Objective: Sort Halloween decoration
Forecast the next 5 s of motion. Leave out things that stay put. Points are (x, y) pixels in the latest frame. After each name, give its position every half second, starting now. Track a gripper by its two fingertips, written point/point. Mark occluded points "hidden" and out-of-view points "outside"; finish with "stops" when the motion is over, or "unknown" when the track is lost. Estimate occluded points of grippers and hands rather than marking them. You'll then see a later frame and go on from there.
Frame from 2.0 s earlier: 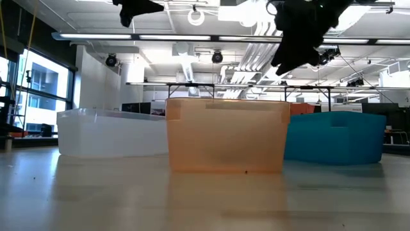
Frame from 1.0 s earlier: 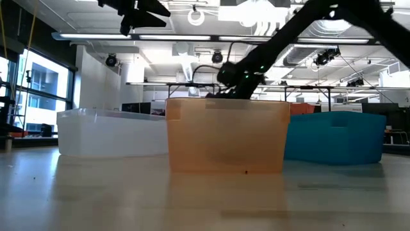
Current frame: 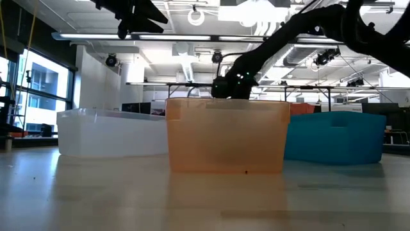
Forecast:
robot's right gripper: (231, 146)/(231, 146) (248, 143)/(248, 143) (235, 142)/(235, 142) (247, 146)/(247, 146) (254, 148)/(254, 148) (250, 130)/(250, 130) (244, 117)/(244, 117) (231, 46)/(231, 46) (235, 8)/(235, 8) outside (224, 24)/(224, 24)

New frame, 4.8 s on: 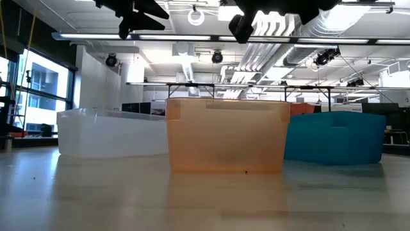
robot's left gripper: (165, 28)/(168, 19) (165, 29)/(168, 19) (164, 30)/(167, 21) (164, 30)/(167, 21) (164, 30)/(167, 21) (168, 20)/(170, 10) (171, 13)/(172, 2) (170, 15)/(172, 5) (168, 21)/(170, 11) (167, 23)/(169, 14) (167, 24)/(169, 15)
robot's right gripper: outside (209, 54)/(209, 55) (217, 115)/(217, 115) (217, 107)/(214, 116) (253, 68)/(247, 79) (246, 9)/(244, 23) outside/(240, 2) (288, 99)/(299, 100) (309, 140)/(321, 139) (310, 143)/(318, 143) (311, 146)/(319, 145)

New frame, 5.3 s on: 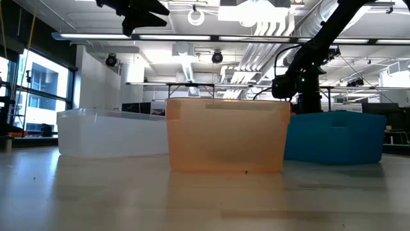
robot's left gripper: (166, 24)/(169, 15) (166, 25)/(168, 16) (163, 31)/(166, 22) (163, 31)/(166, 22) (163, 31)/(166, 22) (163, 31)/(166, 22) (170, 4)/outside outside outside outside outside
robot's right gripper: (310, 146)/(318, 145) (312, 146)/(319, 146) (312, 148)/(316, 148) (313, 147)/(313, 147) (288, 108)/(288, 108) (252, 43)/(252, 43) outside outside (209, 17)/(209, 17) (218, 152)/(218, 152) (213, 150)/(212, 150)

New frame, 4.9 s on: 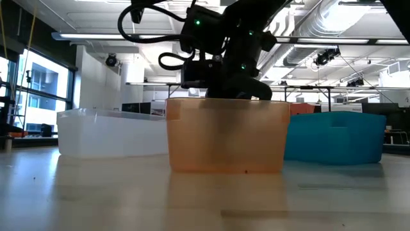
robot's left gripper: outside outside outside outside (168, 6)/outside (121, 91)/(130, 88) (95, 135)/(106, 132) (91, 142)/(102, 140) (95, 147)/(98, 147) (100, 119)/(100, 119) (137, 13)/(137, 13)
robot's right gripper: (212, 151)/(212, 151) (212, 117)/(208, 119) (265, 41)/(260, 47) (266, 11)/(266, 24) outside/(252, 12) (253, 12)/(254, 23) (254, 20)/(256, 31) (254, 23)/(257, 34) (254, 23)/(257, 34) (254, 23)/(257, 34) (250, 1)/(252, 14)

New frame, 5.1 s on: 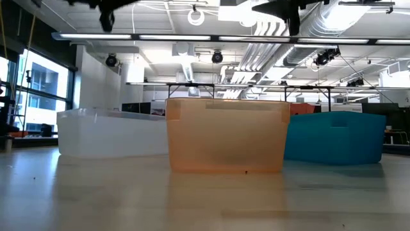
robot's left gripper: outside outside outside (176, 9)/(176, 9) (255, 72)/(255, 72) (278, 112)/(278, 112) (266, 115)/(273, 110) (208, 19)/(212, 6) outside outside outside
robot's right gripper: outside/(252, 8) outside/(251, 3) outside/(251, 3) outside outside outside outside outside (236, 35)/(242, 45) (235, 123)/(245, 126) (235, 144)/(245, 147)

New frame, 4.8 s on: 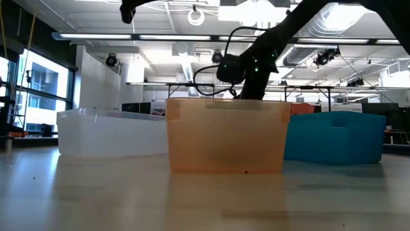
robot's right gripper: (233, 142)/(243, 144) (242, 148)/(252, 150) (241, 129)/(242, 129) (254, 37)/(254, 37) outside (300, 98)/(300, 98) (298, 152)/(298, 152) (299, 154)/(301, 155) (285, 126)/(297, 129) (268, 32)/(277, 40) outside

